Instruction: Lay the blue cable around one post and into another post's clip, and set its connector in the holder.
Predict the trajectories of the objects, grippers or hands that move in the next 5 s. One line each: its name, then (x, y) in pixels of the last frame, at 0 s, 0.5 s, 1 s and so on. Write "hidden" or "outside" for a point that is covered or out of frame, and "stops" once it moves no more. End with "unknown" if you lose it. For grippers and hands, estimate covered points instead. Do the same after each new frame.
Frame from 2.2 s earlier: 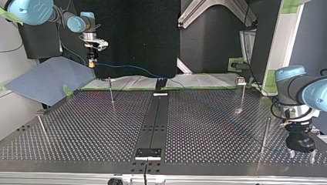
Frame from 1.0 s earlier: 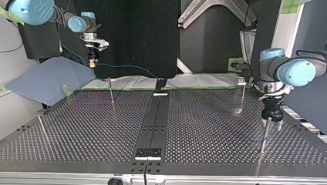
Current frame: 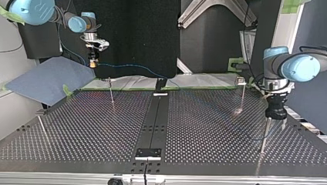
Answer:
robot's left gripper: (277, 126) (277, 127) (276, 125) (275, 122) (274, 120) (274, 107) (267, 93) (251, 90) (236, 94) (211, 86) (193, 81)

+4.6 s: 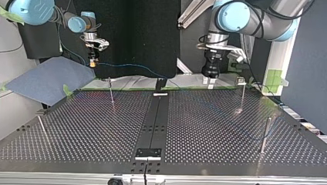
robot's left gripper: (207, 85) (189, 81) (173, 74) (153, 73) (135, 67) (136, 65) (136, 65) (137, 66) (138, 63) (139, 62) (141, 58)

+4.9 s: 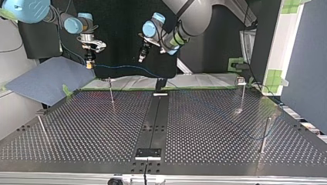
robot's left gripper: (141, 59) (145, 55) (145, 57) (143, 61) (142, 66) (142, 68) (140, 74) (140, 73) (139, 73) (138, 73) (134, 73)
robot's right gripper: (91, 65) (91, 65) (91, 65) (91, 65) (91, 65) (92, 65) (91, 65) (90, 65) (90, 65) (90, 65) (84, 66)

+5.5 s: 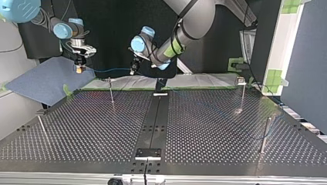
robot's left gripper: (132, 74) (131, 76) (131, 80) (132, 84) (134, 89) (135, 91) (135, 91) (131, 85) (125, 77) (120, 69) (119, 74)
robot's right gripper: (81, 69) (80, 72) (79, 75) (78, 78) (80, 78) (78, 81) stops

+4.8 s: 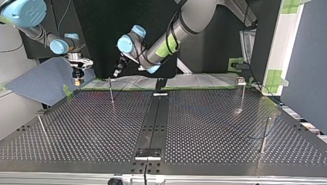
robot's left gripper: (117, 73) (120, 75) (120, 75) (120, 75) (125, 72) (129, 70) (131, 64) (130, 67) (133, 68) (131, 65) (132, 70)
robot's right gripper: (79, 82) (80, 82) (80, 82) (80, 82) (82, 80) (83, 77) (80, 77) (82, 72) (88, 68) stops

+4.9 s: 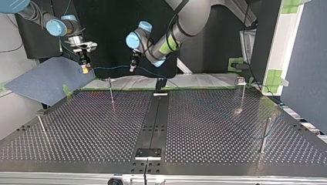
blue cable: (191, 98) (190, 98) (189, 98) (189, 98) (187, 99) (186, 99) (185, 99) (185, 100) (186, 101) (186, 102) (186, 104)
robot's left gripper: (132, 69) (132, 70) (130, 69) (128, 70) (124, 71) (122, 72) (121, 74) (122, 75) (123, 79) (124, 82) (126, 84)
robot's right gripper: (87, 70) (85, 70) (85, 70) (84, 72) (81, 74) (81, 76) (80, 77) stops

